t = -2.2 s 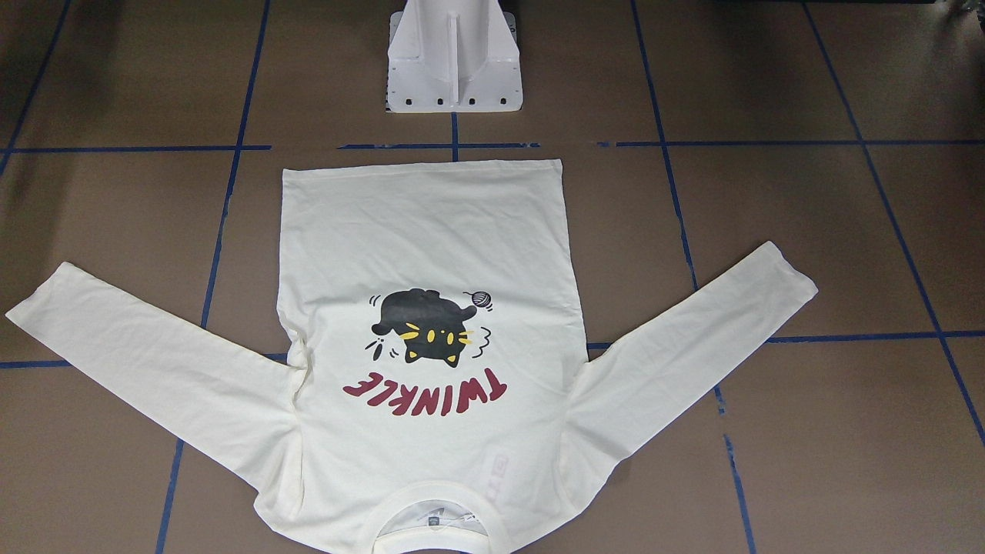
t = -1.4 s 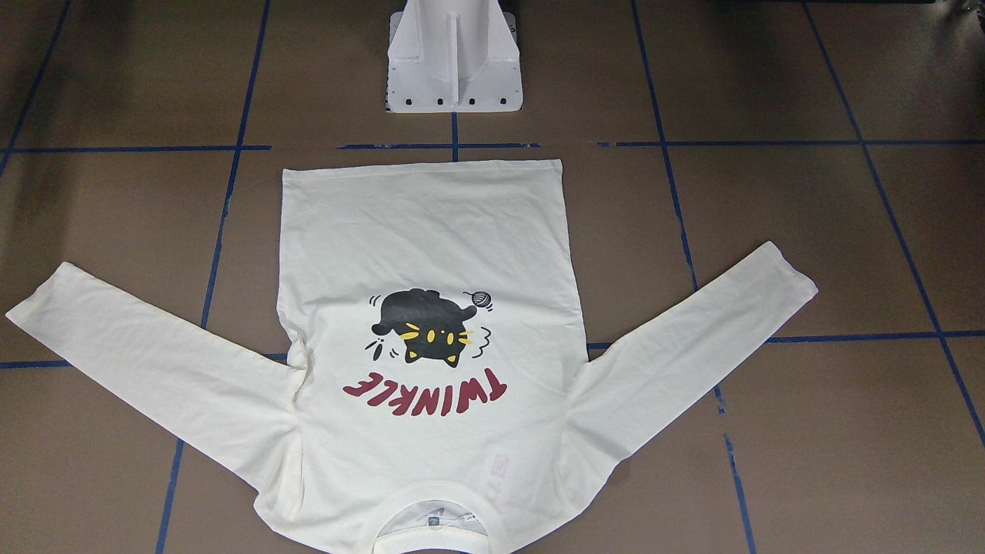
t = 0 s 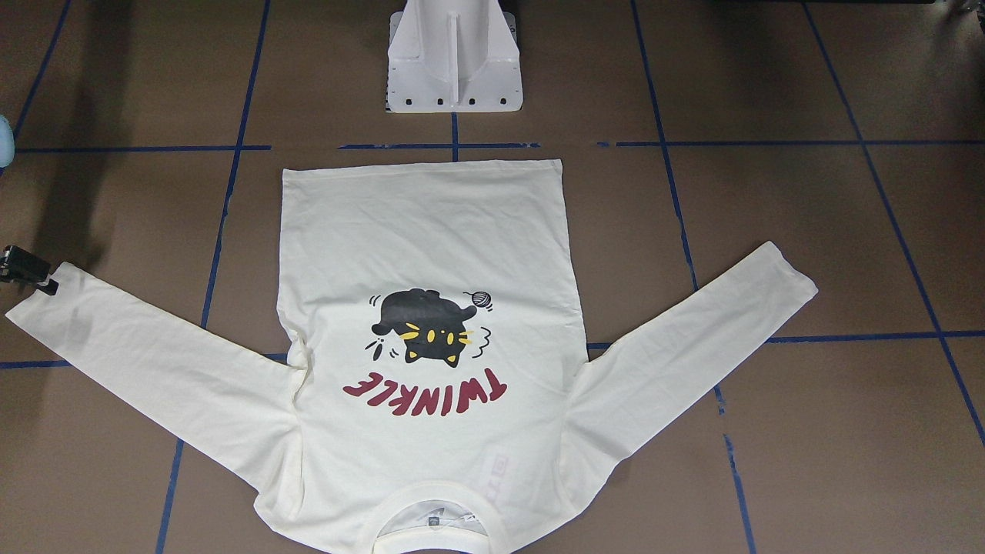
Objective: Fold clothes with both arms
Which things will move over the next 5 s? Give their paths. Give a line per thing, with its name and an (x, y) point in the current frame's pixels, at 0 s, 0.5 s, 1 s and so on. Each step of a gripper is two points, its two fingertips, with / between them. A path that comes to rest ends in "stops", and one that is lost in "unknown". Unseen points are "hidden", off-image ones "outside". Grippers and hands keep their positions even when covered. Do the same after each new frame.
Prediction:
white long-sleeve cat-print shirt: (423, 359) (423, 359) (423, 359) (423, 359) (423, 359) (427, 359) (435, 360) (443, 360) (457, 360) (462, 357) (464, 357)
robot's right gripper: (58, 292)/(4, 298) (66, 291)/(12, 295) (62, 291)/(8, 294) (63, 293)/(12, 295) (65, 295)/(30, 298) (58, 300)/(57, 300) (91, 291)/(90, 291) (208, 335)/(207, 335) (388, 305)/(387, 306) (496, 251)/(495, 252) (516, 255)/(515, 256)

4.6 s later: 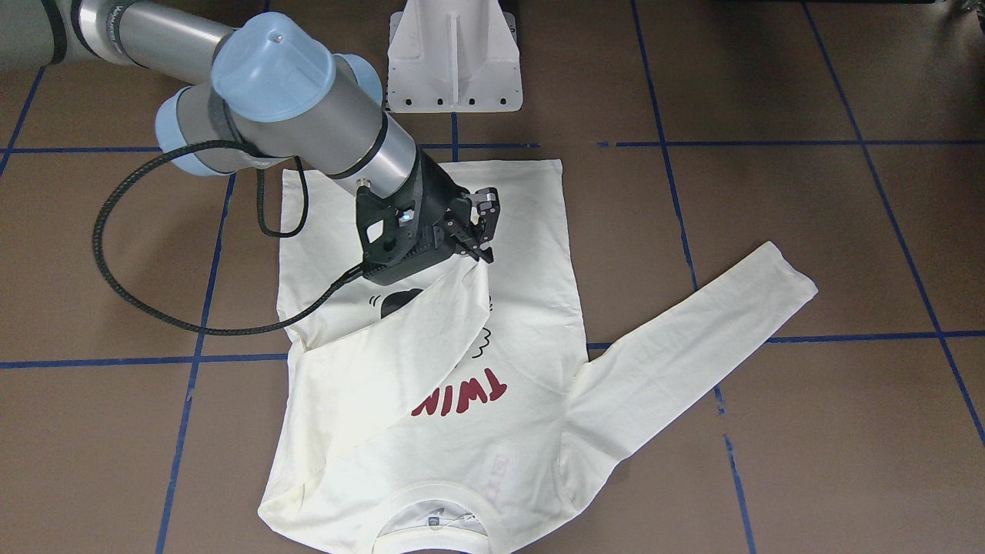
robot's left gripper: outside outside outside outside outside (915, 257)/(873, 266) (810, 257)/(773, 273) (802, 260)/(765, 276) (804, 260)/(769, 274) (796, 265)/(773, 275) (785, 269)/(774, 273)
robot's right gripper: (501, 246)/(500, 247) (522, 262)/(521, 262) (593, 259)/(582, 263) (613, 245)/(562, 263) (532, 287)/(470, 296) (349, 301)/(279, 311) (221, 281)/(146, 291) (209, 279)/(133, 289) (212, 276)/(136, 286) stops

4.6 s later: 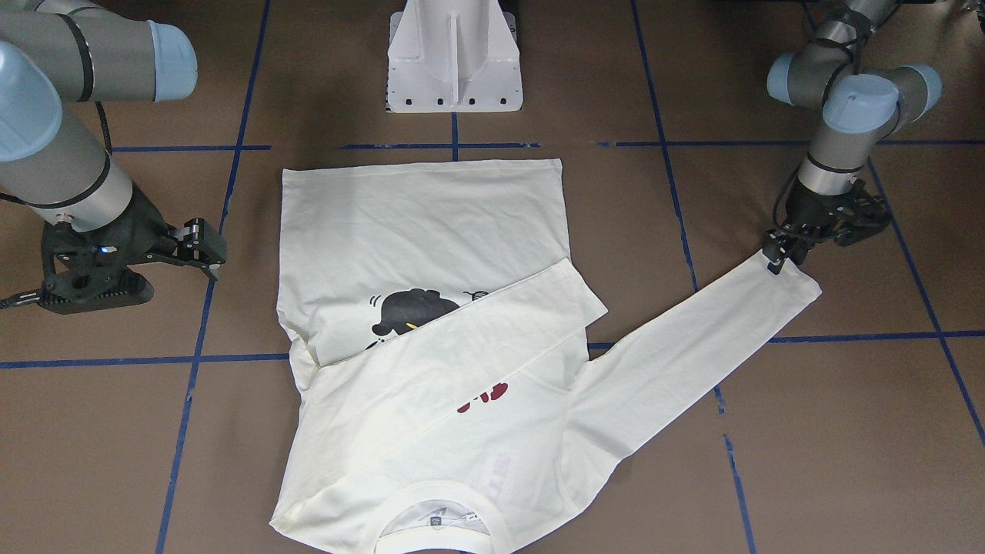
white long-sleeve cat-print shirt: (468, 356) (467, 356) (467, 356) (462, 356) (445, 356) (440, 355) stops
robot's left gripper: (796, 265)/(772, 275) (781, 269)/(776, 271) (765, 258)/(764, 259) (710, 284)/(709, 285) (593, 258)/(591, 258) (462, 241)/(461, 241) (394, 299)/(393, 299) (327, 311)/(326, 311) (311, 283)/(273, 284) (337, 287)/(274, 285) (460, 280)/(399, 276)
robot's right gripper: (215, 276)/(140, 285) (215, 275)/(140, 285) (200, 268)/(127, 277) (130, 234)/(56, 238) (85, 223)/(13, 224) (77, 220)/(6, 220) (78, 223)/(8, 221) (78, 225)/(8, 222) (82, 228)/(12, 226) (101, 224)/(32, 224) (199, 209)/(138, 209)

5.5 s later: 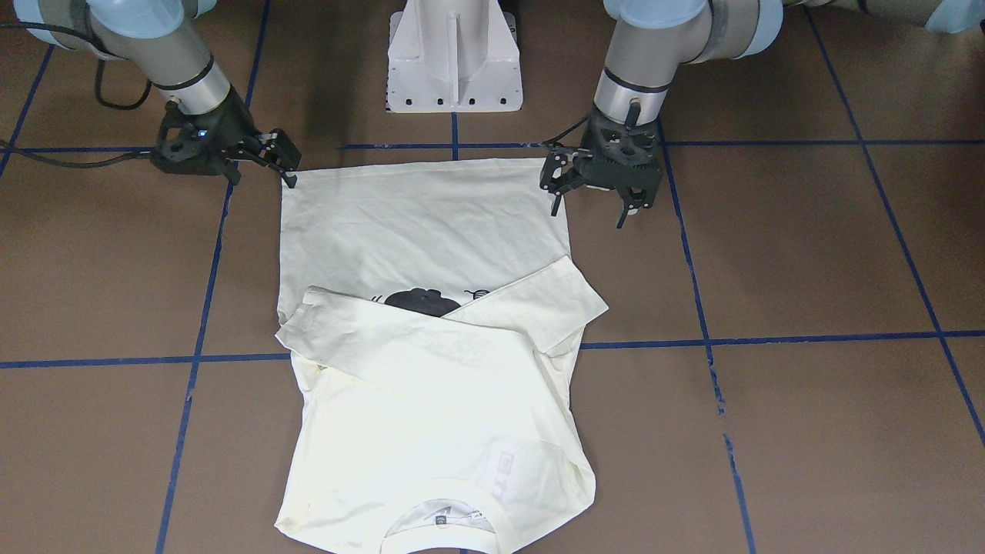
robot's left gripper: (608, 230)/(548, 218) (635, 219)/(575, 206) (635, 218)/(576, 206) (636, 221)/(577, 209) (635, 223)/(576, 211) (632, 223)/(574, 216) (588, 181)/(541, 185) (576, 169)/(541, 176) (569, 163)/(540, 169) (564, 165)/(541, 170) (557, 161)/(547, 163)
robot's right gripper: (293, 187)/(241, 184) (318, 185)/(270, 181) (311, 189)/(264, 184) (306, 190)/(274, 186) (299, 187)/(290, 186) (300, 179)/(299, 179) (307, 173)/(306, 173) stops

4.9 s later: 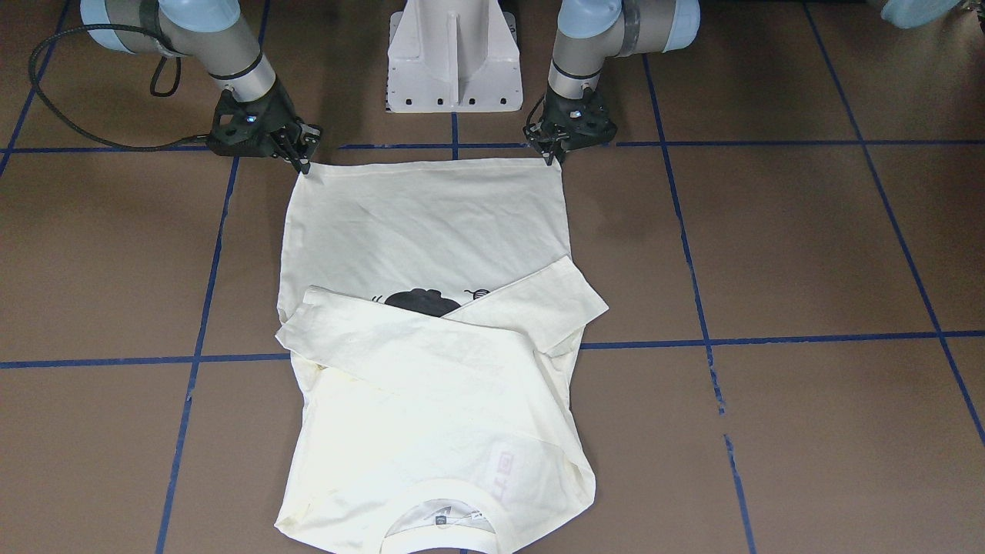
white long-sleeve cat-print shirt: (436, 354) (436, 354) (436, 354) (436, 354) (435, 351) (433, 330) (432, 308) (435, 275) (441, 235) (444, 267) (447, 301)
robot's left gripper: (561, 162)/(543, 166) (558, 162)/(548, 164) (563, 163)/(549, 166) (564, 164)/(548, 167) (560, 164)/(550, 166) (551, 159)/(550, 160) (550, 133)/(549, 133) (559, 58)/(558, 58) (550, 40)/(549, 40) (571, 78)/(570, 78) (586, 173)/(584, 173)
robot's right gripper: (308, 173)/(307, 173) (307, 173)/(306, 173) (307, 173)/(306, 173) (306, 174)/(304, 174) (304, 174)/(303, 174) (300, 172)/(299, 172) (284, 139)/(283, 139) (286, 79)/(285, 79) (299, 81)/(298, 81) (281, 153)/(279, 153) (274, 265)/(273, 265)

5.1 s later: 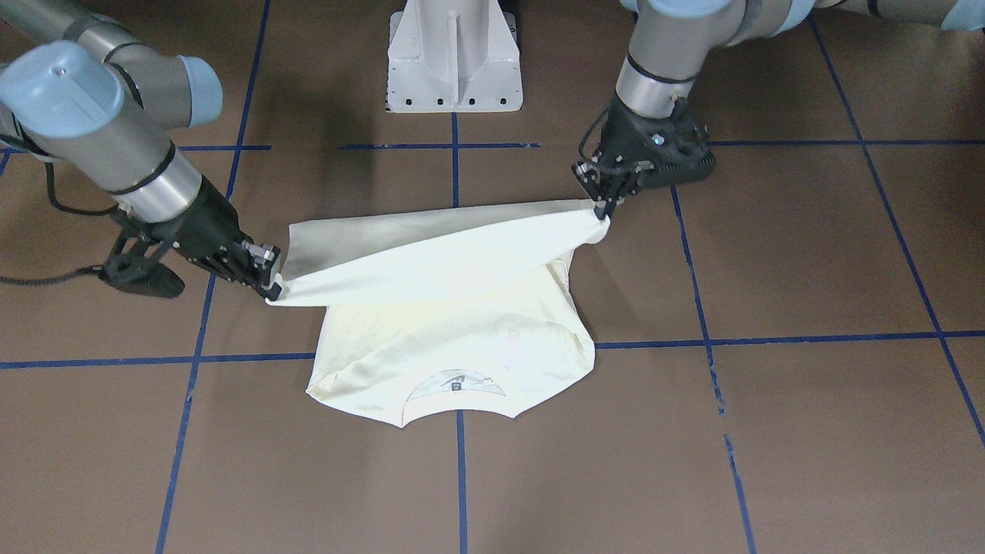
robot's left gripper: (598, 212)/(597, 212) (619, 305)/(618, 305) (611, 330)/(610, 330) (623, 342)/(622, 342) (628, 347)/(627, 348) (621, 348)/(620, 348) (626, 345)/(609, 351) (643, 333)/(591, 349) stops
robot's right gripper: (277, 297)/(276, 297) (284, 376)/(283, 376) (298, 385)/(297, 385) (293, 380)/(292, 380) (288, 380)/(286, 380) (297, 378)/(296, 377) (315, 377)/(281, 370) (337, 319)/(287, 313) (330, 280)/(283, 275) (329, 266)/(283, 262) (318, 261)/(310, 261)

